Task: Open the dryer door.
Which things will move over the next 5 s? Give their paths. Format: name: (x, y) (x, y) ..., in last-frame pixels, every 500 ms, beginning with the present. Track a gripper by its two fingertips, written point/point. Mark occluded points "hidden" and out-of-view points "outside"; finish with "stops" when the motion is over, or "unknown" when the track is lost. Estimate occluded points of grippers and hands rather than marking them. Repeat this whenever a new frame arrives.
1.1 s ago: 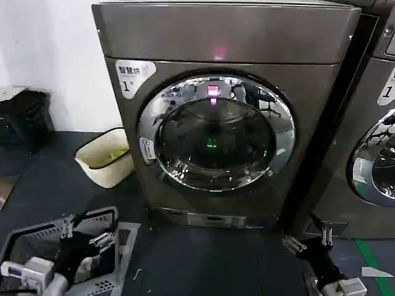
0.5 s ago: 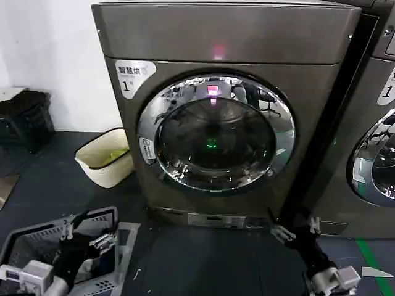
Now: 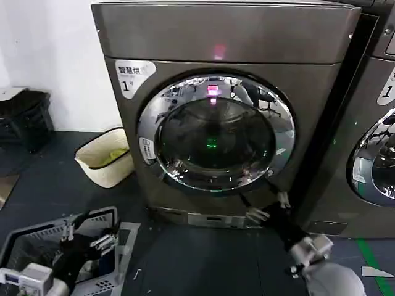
round chrome and glass dryer door: (216, 133) (216, 133) (217, 132) (217, 131) (218, 131) (219, 131) (217, 133) (214, 138) (213, 149) (215, 163) (225, 182)
left gripper: (88, 212)/(120, 223) (86, 213)/(118, 224) (84, 215)/(117, 226) (82, 217)/(115, 227) (81, 218)/(114, 226) (79, 218)/(112, 226) (79, 211)/(112, 221) (78, 197)/(110, 210) (73, 179)/(101, 193) (82, 165)/(104, 181) (131, 160)/(147, 182)
right gripper: (239, 194)/(266, 180) (213, 182)/(241, 168) (187, 171)/(216, 156) (165, 162)/(194, 146) (158, 161)/(183, 146) (151, 161)/(171, 146) (144, 166)/(162, 148) (138, 178)/(156, 155) (145, 202)/(153, 173) (170, 239)/(164, 202) (222, 251)/(214, 208)

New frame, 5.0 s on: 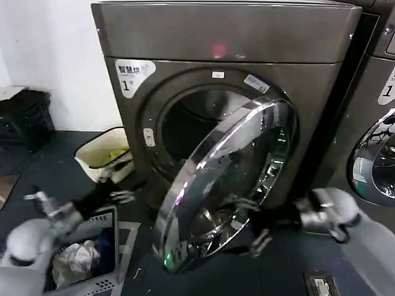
round chrome and glass dryer door: (225, 182) (233, 189) (268, 199) (326, 201) (357, 190) (364, 180) stops
left gripper: (131, 160)/(147, 182) (195, 176)/(201, 203) (231, 184)/(245, 215) (277, 182)/(291, 220) (311, 179)/(324, 219) (312, 185)/(329, 227) (231, 186)/(247, 219) (140, 210)/(155, 234) (106, 227)/(104, 241) (93, 236)/(72, 254) (80, 235)/(52, 259)
right gripper: (222, 251)/(214, 208) (288, 245)/(299, 209) outside outside outside outside outside outside outside outside outside

